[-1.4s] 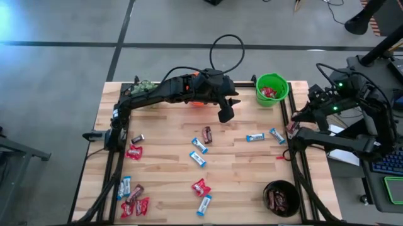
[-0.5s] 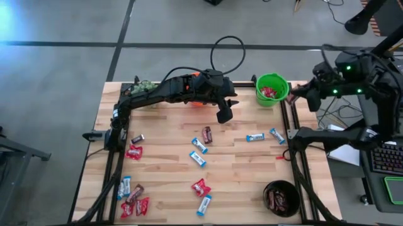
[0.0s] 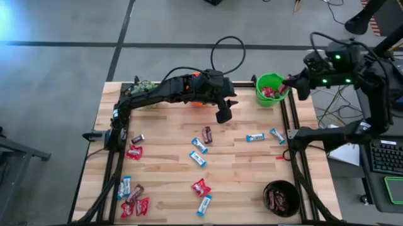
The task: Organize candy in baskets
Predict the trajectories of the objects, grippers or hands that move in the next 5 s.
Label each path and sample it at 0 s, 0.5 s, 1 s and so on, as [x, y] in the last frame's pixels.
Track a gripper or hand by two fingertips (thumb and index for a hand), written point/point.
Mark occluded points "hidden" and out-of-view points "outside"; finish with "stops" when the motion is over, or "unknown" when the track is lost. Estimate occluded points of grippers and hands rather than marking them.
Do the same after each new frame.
brown candy bar: [283, 87] [277, 95] [270, 102] [270, 116] [273, 135] [277, 153] hidden hidden hidden hidden [275, 202]
robot's left gripper: [236, 96]/[238, 102] [233, 96]/[234, 102] [230, 96]/[231, 101] [227, 94]/[228, 99] [224, 94]/[225, 99] [223, 93]/[224, 99] [222, 94]/[223, 100] [221, 94]/[222, 100] [220, 96]/[221, 101] [218, 94]/[219, 99] [206, 95]/[207, 100]
robot's right gripper: [274, 82]/[274, 81] [264, 87]/[264, 87] [264, 97]/[265, 96] [265, 110]/[265, 110] [265, 131]/[265, 130] [272, 150]/[272, 149] [278, 166]/[278, 166] [286, 179]/[286, 178] [290, 188]/[290, 187] [289, 190]/[289, 186] [286, 187]/[286, 182]

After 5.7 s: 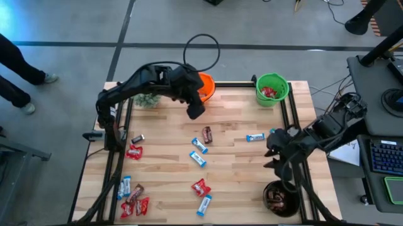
robot's left gripper: [198, 95]/[203, 103] [190, 109]/[192, 118] [185, 120]/[185, 130] [184, 126]/[182, 135] [190, 136]/[187, 144] [191, 144]/[187, 152] [196, 150]/[192, 158] [198, 154]/[194, 161] stops
robot's right gripper: [264, 166]/[265, 157] [261, 159]/[262, 150] [255, 148]/[258, 139] [255, 138]/[258, 130] [253, 138]/[256, 130] stops

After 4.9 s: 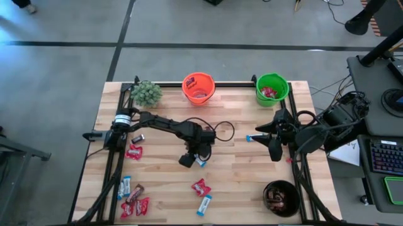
blue and white candy bar: [198, 159] [198, 159] [199, 158] [198, 159] [193, 161] [195, 156] [203, 134] [209, 108] [210, 100] [213, 93] [210, 80]
robot's left gripper: [197, 154]/[193, 161] [198, 154]/[194, 161] [197, 154]/[194, 161] [196, 157]/[194, 161] [190, 164]/[190, 164] [192, 156]/[192, 156] [204, 134]/[204, 134] [207, 102]/[207, 102] [208, 98]/[208, 98] [214, 91]/[214, 91] [209, 77]/[209, 77]
robot's right gripper: [252, 137]/[255, 130] [252, 137]/[255, 130] [253, 136]/[256, 129] [255, 133]/[257, 127] [259, 131]/[261, 124] [262, 126]/[263, 118] [263, 120]/[266, 114] [264, 103]/[269, 97] [255, 101]/[261, 95] [241, 100]/[249, 95] [238, 84]/[245, 79]

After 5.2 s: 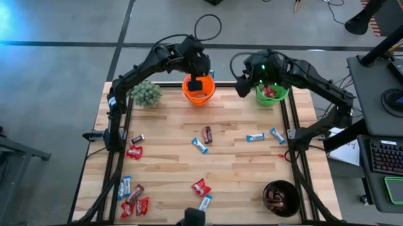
blue and white candy bar: [207, 73] [205, 61] [202, 56] [202, 57] [203, 58] [206, 55] [209, 56] [210, 55] [212, 53] stops
hand on the left: outside [174, 223]/[178, 214] [168, 218]/[173, 208] [169, 218]/[174, 208] [170, 217]/[176, 207] [175, 216]/[180, 206] [179, 218]/[185, 209] stops
robot's left gripper: [205, 71]/[205, 71] [203, 60]/[203, 60] [200, 55]/[200, 55] [200, 56]/[200, 56] [201, 57]/[201, 57] [206, 56]/[206, 56] [210, 55]/[210, 55] [211, 53]/[211, 53] stops
robot's right gripper: [236, 78]/[242, 72] [237, 63]/[242, 58] [232, 59]/[236, 55] [220, 66]/[223, 62] [243, 48]/[246, 44] [228, 51]/[231, 47] [218, 55]/[220, 51] [214, 55]/[217, 51] [215, 54]/[218, 50] [215, 53]/[216, 51] [215, 52]/[215, 51]

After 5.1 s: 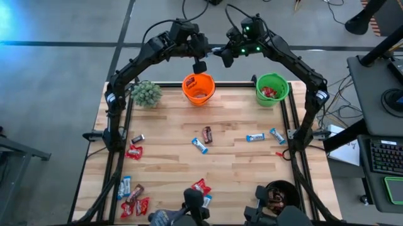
blue and white candy bar: [212, 51] [210, 52] [208, 53] [206, 56] [203, 62] [200, 69] [199, 80] [199, 95] stops
hand on the left: [178, 217]/[184, 208] [169, 216]/[175, 206] [160, 216]/[166, 204] [152, 216]/[158, 203] [147, 218]/[153, 206] [142, 220]/[148, 208] [141, 222]/[148, 213] [144, 225]/[152, 219] outside outside outside
robot's left gripper: [212, 51]/[212, 51] [207, 51]/[208, 51] [197, 47]/[198, 50] [189, 40]/[190, 45] [186, 38]/[187, 43] [184, 41]/[185, 46] [183, 42]/[184, 47] [188, 55]/[188, 60] [195, 64]/[195, 71] [194, 77]/[193, 85] [187, 91]/[188, 98]
robot's right gripper: [215, 52]/[215, 52] [212, 54]/[212, 53] [210, 55]/[210, 55] [208, 58]/[208, 58] [199, 69]/[200, 69] [197, 70]/[198, 69] [196, 71]/[199, 68] [211, 67]/[214, 64] [237, 76]/[241, 71] [246, 91]/[249, 85] [253, 95]/[256, 89]

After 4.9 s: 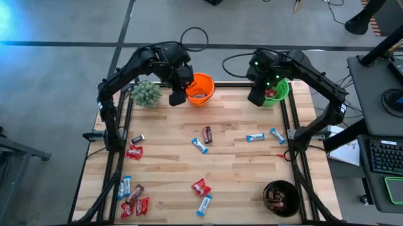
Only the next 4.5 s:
robot's left gripper: [187, 89]/[187, 96] [192, 109]/[192, 116] [192, 134]/[192, 142] [196, 158]/[195, 168] [199, 169]/[196, 179] [204, 174]/[202, 184] [200, 181]/[196, 191] [201, 186]/[198, 196] [201, 186]/[198, 195] [198, 188]/[197, 191]
robot's right gripper: [251, 95]/[254, 89] [255, 95]/[258, 89] [259, 94]/[262, 88] [262, 93]/[265, 87] [263, 94]/[266, 89] [265, 94]/[269, 89] [267, 94]/[271, 90] stops

